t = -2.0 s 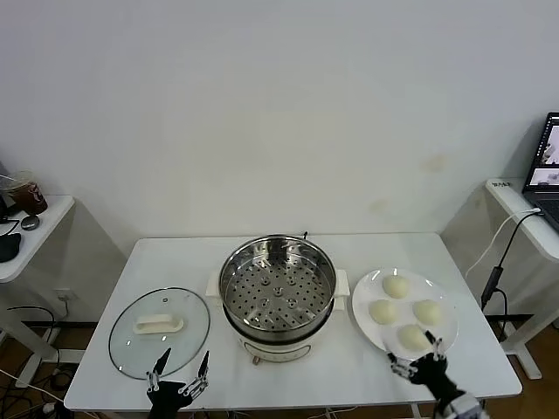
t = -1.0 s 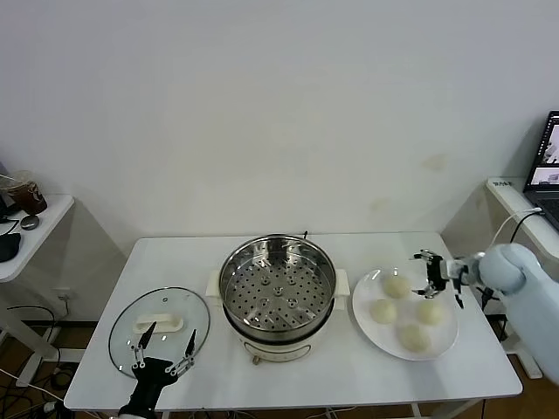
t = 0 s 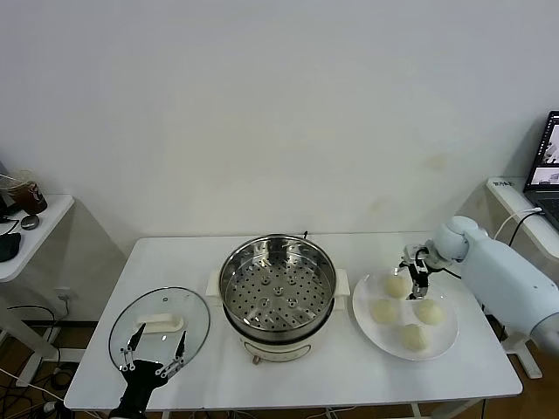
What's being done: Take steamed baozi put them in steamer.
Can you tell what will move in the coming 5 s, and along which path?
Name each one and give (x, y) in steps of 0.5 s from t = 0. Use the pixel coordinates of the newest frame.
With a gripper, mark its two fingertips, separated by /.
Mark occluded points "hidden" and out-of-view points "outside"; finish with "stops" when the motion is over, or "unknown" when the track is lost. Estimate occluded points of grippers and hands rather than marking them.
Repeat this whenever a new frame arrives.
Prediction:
white steamed bun: (397, 286) (397, 286) (396, 286) (393, 274) (365, 235) (300, 234) (275, 258) (273, 265) stops
robot's left gripper: (144, 324)/(183, 332) (143, 324)/(182, 331) (142, 322)/(182, 330) (144, 320)/(183, 328) (141, 313)/(181, 321) (130, 315)/(172, 321) (124, 318)/(165, 324) (122, 318)/(164, 323) (119, 313)/(161, 318) stops
robot's right gripper: (398, 272)/(405, 299) (394, 275)/(400, 298) (396, 282)/(400, 295) (395, 262)/(399, 275) (347, 212)/(354, 227) (278, 243)/(291, 254) (266, 259)/(284, 265) (260, 261)/(289, 269) (281, 236)/(311, 253) (368, 246)/(385, 276) (396, 282)/(409, 312)

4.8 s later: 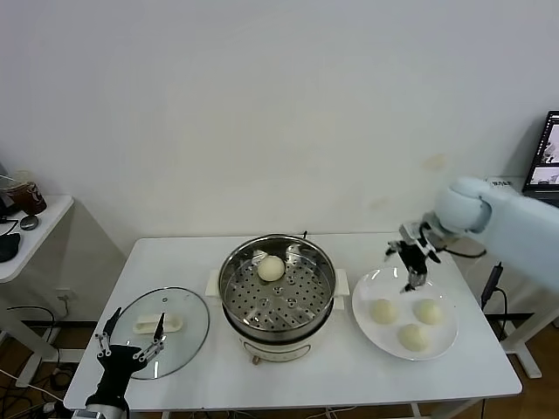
white steamed bun: (383, 312) (383, 312) (383, 312) (385, 304) (387, 291) (358, 281) (308, 275) (258, 268) (253, 276) (248, 283) (245, 288)
robot's left gripper: (119, 308)/(161, 314) (114, 311)/(157, 316) (113, 312)/(155, 316) (111, 312)/(154, 316) (113, 309)/(156, 314) (120, 301)/(161, 307) (112, 299)/(154, 305) (107, 301)/(150, 305) (105, 301)/(148, 306) (106, 299)/(149, 304) (112, 299)/(154, 305)
robot's right gripper: (391, 271)/(405, 302) (392, 291)/(405, 320) (381, 294)/(393, 321) (378, 301)/(385, 317) (385, 288)/(390, 301) (362, 236)/(368, 252) (291, 238)/(296, 254) (254, 267)/(257, 283) (245, 282)/(248, 299) (258, 262)/(266, 293) (350, 258)/(366, 290)

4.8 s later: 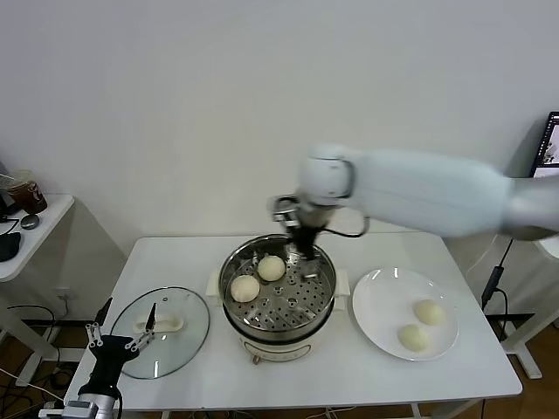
white steamed bun: (413, 337) (413, 337) (413, 337) (413, 336) (413, 335) (414, 323) (390, 259) (311, 256) (276, 292) (277, 309) (277, 311)
robot's left gripper: (110, 299)/(153, 304) (112, 301)/(155, 307) (107, 306)/(151, 312) (102, 308)/(146, 313) (100, 309)/(145, 314) (100, 307)/(145, 311) (101, 301)/(146, 306) (97, 300)/(142, 304) (93, 301)/(139, 305) stops
robot's right gripper: (307, 255)/(320, 286) (394, 281)/(412, 314) (418, 313)/(434, 345) (414, 319)/(428, 350) (407, 323)/(417, 347) (410, 310)/(417, 328) (375, 244)/(384, 262) (289, 257)/(306, 271) (266, 291)/(287, 298) (266, 312)/(290, 315) (265, 288)/(300, 295)

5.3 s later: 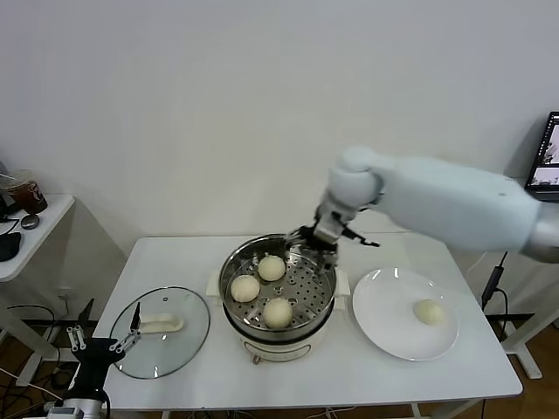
white steamed bun: (428, 312) (428, 312) (428, 312) (428, 311) (428, 311) (421, 286) (401, 262) (365, 270) (328, 277) (307, 282) (307, 282)
robot's left gripper: (92, 300)/(137, 303) (104, 300)/(148, 304) (103, 303)/(147, 307) (98, 306)/(143, 310) (97, 307)/(142, 310) (98, 305)/(142, 308) (106, 298)/(150, 303) (102, 297)/(147, 302) stops
robot's right gripper: (297, 252)/(328, 272) (388, 254)/(407, 283) (427, 284)/(443, 313) (426, 293)/(439, 321) (423, 300)/(432, 320) (429, 296)/(435, 310) (386, 240)/(392, 256) (314, 244)/(320, 260) (305, 267)/(310, 283) (305, 274)/(311, 293) (302, 250)/(308, 283)

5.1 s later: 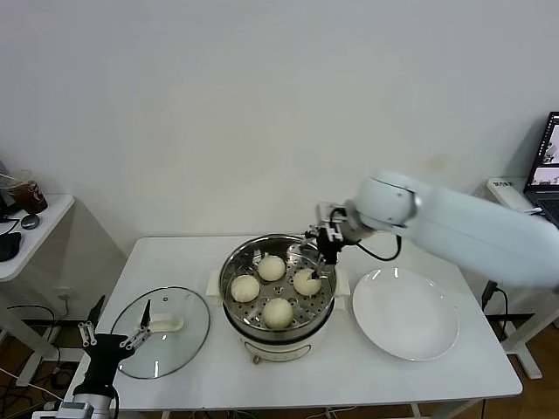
glass lid with white handle: (159, 333) (159, 333) (159, 333) (159, 333) (159, 333) (159, 333) (159, 333) (156, 332) (143, 329) (127, 297) (190, 277)
robot's left gripper: (102, 296)/(147, 301) (110, 298)/(154, 303) (111, 296)/(154, 302) (115, 307)/(143, 326) (141, 314)/(151, 336) (153, 305)/(157, 327) (157, 293)/(159, 314) (153, 299)/(154, 308) (144, 297)/(144, 300) (114, 266)/(116, 269) (174, 235)/(176, 239)
robot's right gripper: (303, 243)/(306, 277) (318, 204)/(301, 238) (395, 236)/(359, 254) (480, 302)/(435, 305) (499, 322)/(452, 321) (494, 331)/(448, 331) (489, 334)/(443, 335) (483, 335)/(437, 336) (471, 335)/(427, 338) (451, 335)/(409, 339) (432, 336)/(393, 342)

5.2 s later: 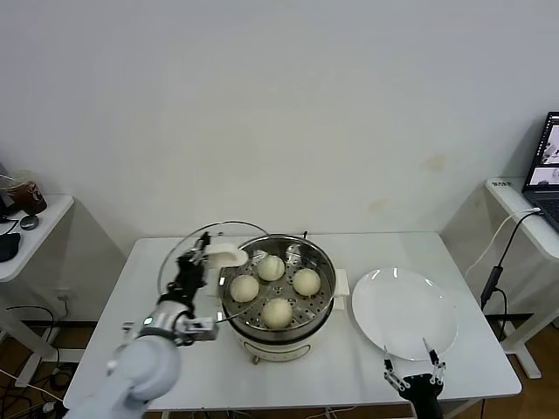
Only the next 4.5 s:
glass lid with white handle: (216, 271) (265, 278) (269, 280) (273, 281) (278, 283) stops
robot's left gripper: (202, 234)/(204, 237) (258, 238)/(258, 241) (271, 241)/(271, 244) (270, 243)/(270, 246) (273, 246)/(274, 250) (270, 247)/(271, 255) (252, 256)/(268, 281) (185, 300)/(226, 315) (161, 352)/(200, 356) unknown
robot's right gripper: (428, 338)/(390, 344) (420, 340)/(382, 347) (412, 343)/(376, 350) (410, 343)/(374, 351) (409, 343)/(373, 352) (408, 344)/(372, 352) (408, 344)/(371, 353) (400, 344)/(363, 352) (393, 359)/(357, 368) unknown

